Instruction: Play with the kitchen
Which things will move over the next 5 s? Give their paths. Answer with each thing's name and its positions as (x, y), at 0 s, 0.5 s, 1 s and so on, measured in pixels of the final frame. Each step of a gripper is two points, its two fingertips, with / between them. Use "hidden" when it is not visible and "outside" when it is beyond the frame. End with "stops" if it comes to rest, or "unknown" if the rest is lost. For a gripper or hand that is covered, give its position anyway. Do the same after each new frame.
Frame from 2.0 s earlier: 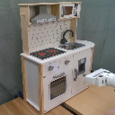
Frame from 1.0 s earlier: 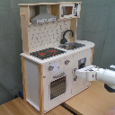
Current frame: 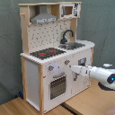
gripper: (70, 66)/(77, 67) (69, 66)/(75, 67) (68, 63)/(74, 66) (67, 62)/(73, 65) (68, 60)/(73, 65) (69, 60)/(73, 65) (67, 60)/(70, 65) (64, 60)/(67, 66) (66, 63)/(66, 63) stops

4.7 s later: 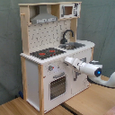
gripper: (66, 63)/(66, 63) (66, 63)/(66, 63) (66, 63)/(66, 63) (66, 63)/(66, 63) (66, 63)/(66, 63) (66, 63)/(66, 63) (63, 65)/(69, 62) (64, 65)/(71, 63) (66, 64)/(72, 63) (66, 67)/(72, 67) (66, 69)/(72, 70)

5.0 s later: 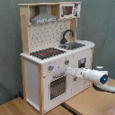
gripper: (66, 69)/(72, 70) (66, 69)/(72, 72) (66, 69)/(71, 73) (66, 70)/(70, 76) (67, 71)/(70, 78) (67, 69)/(69, 77) (65, 68)/(67, 76) (63, 68)/(64, 77) (64, 69)/(64, 78) (64, 71)/(64, 75) (65, 74)/(65, 74)

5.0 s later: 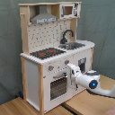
white oven door with window: (58, 88) (60, 89) (61, 90) (62, 91) (62, 91) (63, 92) (63, 93) (64, 93) stops
gripper: (65, 74)/(65, 74) (66, 75)/(66, 75) (68, 76)/(68, 76) (69, 77)/(69, 77) (69, 78)/(69, 78) (70, 78)/(70, 78) (70, 80)/(70, 80) (71, 81)/(71, 81) (71, 77)/(71, 86) (72, 77)/(71, 86) (73, 72)/(71, 81)

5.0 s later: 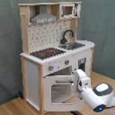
gripper: (73, 72)/(71, 81) (74, 66)/(73, 75) (75, 61)/(75, 69) (77, 55)/(77, 64) (78, 51)/(79, 60) (81, 46)/(83, 55) (83, 40)/(87, 49) (85, 37)/(89, 45) (84, 38)/(90, 45) (84, 40)/(91, 46) (85, 41)/(93, 46)

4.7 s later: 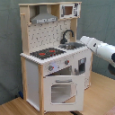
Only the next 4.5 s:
gripper: (84, 40)/(92, 46) (85, 41)/(94, 46) (87, 42)/(97, 47) (88, 46)/(97, 50) (86, 51)/(96, 54) (84, 55)/(94, 58) (81, 59)/(91, 61) (79, 62)/(89, 63) (77, 65)/(87, 66) (75, 67)/(85, 68)

